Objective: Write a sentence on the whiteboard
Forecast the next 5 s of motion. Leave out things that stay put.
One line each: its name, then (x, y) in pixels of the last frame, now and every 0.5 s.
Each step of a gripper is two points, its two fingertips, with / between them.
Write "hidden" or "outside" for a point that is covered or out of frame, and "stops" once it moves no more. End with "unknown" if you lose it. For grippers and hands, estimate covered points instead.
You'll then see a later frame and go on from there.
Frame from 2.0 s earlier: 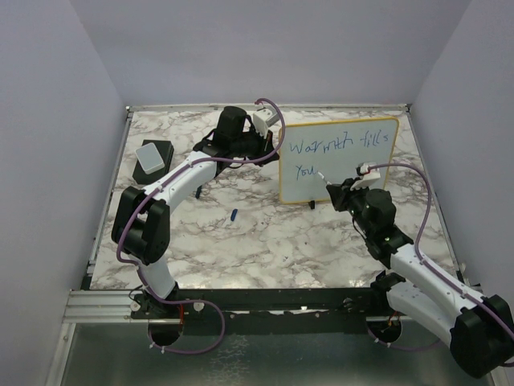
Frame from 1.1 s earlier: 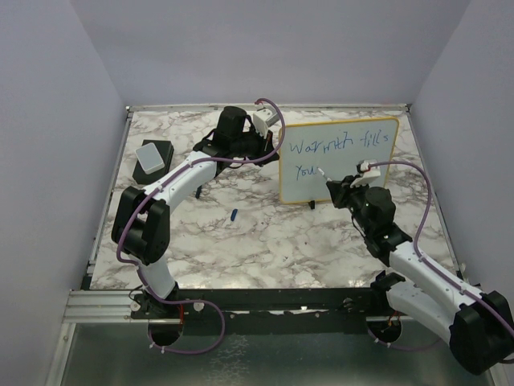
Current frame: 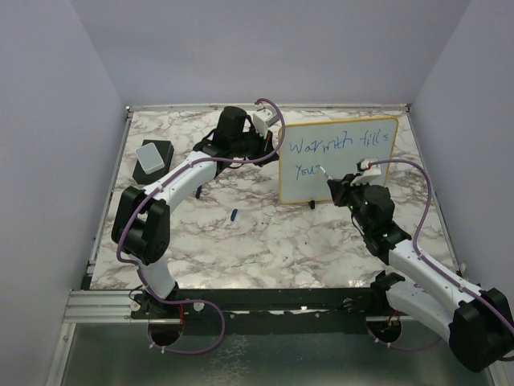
white marker pen: (330, 182) (329, 188) (329, 187) (330, 184) (334, 183) (342, 183) stops
robot's right gripper: (332, 179)/(333, 179) (331, 186)/(332, 186) (331, 185)/(332, 185) (332, 182)/(333, 182) (335, 180)/(336, 180) (344, 180)/(345, 180) stops

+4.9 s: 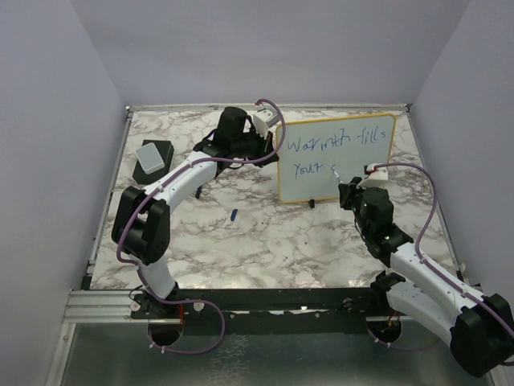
white marker pen: (341, 186) (341, 175) (342, 176) (344, 182) stops
robot's right gripper: (343, 184)/(344, 184) (343, 174)/(344, 174) (344, 174)/(345, 174) (345, 182)/(346, 182) (348, 184)/(349, 184) (349, 183)/(350, 183) (351, 184)/(351, 184) (351, 180)/(352, 180) (349, 180)/(349, 180) stops

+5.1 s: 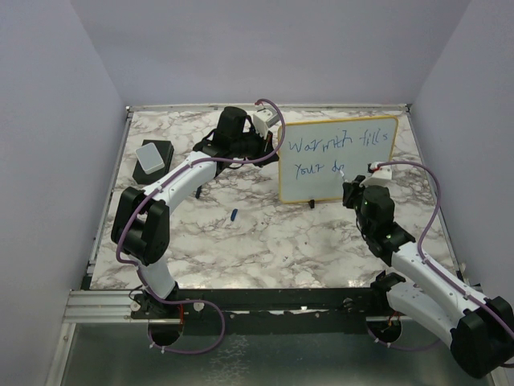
white marker pen: (345, 184) (348, 182) (349, 183) (351, 183) (354, 181) (355, 179) stops
robot's right gripper: (348, 183)/(349, 183) (350, 181)/(351, 181) (351, 181)/(351, 181) (353, 182)/(353, 183) (355, 181)/(356, 181) stops

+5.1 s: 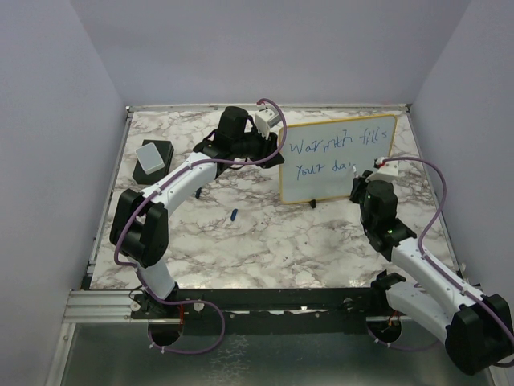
white marker pen: (357, 179) (352, 181) (348, 185) (352, 185) (364, 180) (364, 180) (361, 178) (361, 178) (365, 178) (369, 182) (356, 190)
robot's left gripper: (279, 155)/(284, 160) (279, 156)/(284, 160) (279, 155)/(284, 160) (279, 155)/(285, 161) (278, 153)/(286, 160) (278, 153)/(286, 159) (278, 153)/(286, 159) (278, 153)/(286, 159) (278, 153)/(286, 159) (276, 150)/(286, 158) (249, 165)/(269, 176)
robot's right gripper: (356, 179)/(357, 179) (351, 181)/(352, 181) (347, 184)/(348, 184) (355, 180)/(356, 180) (366, 180)/(367, 181) (364, 178)/(365, 179) (362, 178)/(363, 178) (362, 177)/(363, 178) (366, 178)/(367, 178) (371, 182)/(372, 182) (357, 189)/(358, 189)

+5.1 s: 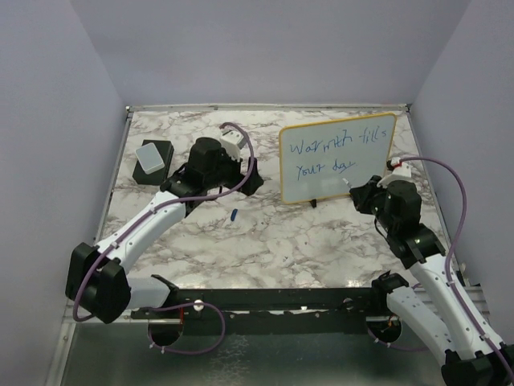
white marker pen: (353, 191) (338, 197) (332, 199) stops
robot's left gripper: (242, 171)/(263, 181) (228, 207)/(251, 214) (226, 215)/(247, 221) (232, 214)/(245, 218) (243, 216)/(256, 219) (252, 213)/(266, 217) (249, 201)/(264, 218) (250, 204)/(261, 223) (252, 212)/(263, 230) (248, 222)/(257, 234) (246, 227)/(252, 234)
robot's right gripper: (354, 190)/(355, 190) (337, 199)/(338, 199) (332, 198)/(333, 198) stops

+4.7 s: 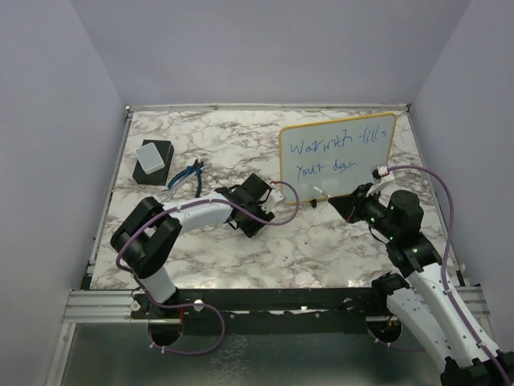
white marker pen: (330, 199) (330, 199) (322, 207) (314, 215) (308, 222) (306, 232) (306, 233) (305, 234) (304, 236) (303, 238) (300, 240)
robot's left gripper: (248, 223)/(256, 233) (246, 228)/(252, 235) (250, 232)/(250, 232) (253, 223)/(254, 223) (267, 236)/(267, 236) (270, 243)/(270, 243) (271, 244)/(271, 244) (272, 245)/(272, 246) (272, 246)/(272, 246) (275, 248)/(275, 248) (276, 250)/(276, 250)
robot's right gripper: (331, 198)/(332, 198) (332, 198)/(332, 198) (332, 198)/(332, 198) (326, 204)/(327, 204) (310, 222)/(311, 222) (308, 230)/(309, 230) (308, 233)/(308, 233) (307, 234)/(307, 234) (306, 234)/(306, 234) (303, 238)/(303, 238) (300, 241)/(301, 241)

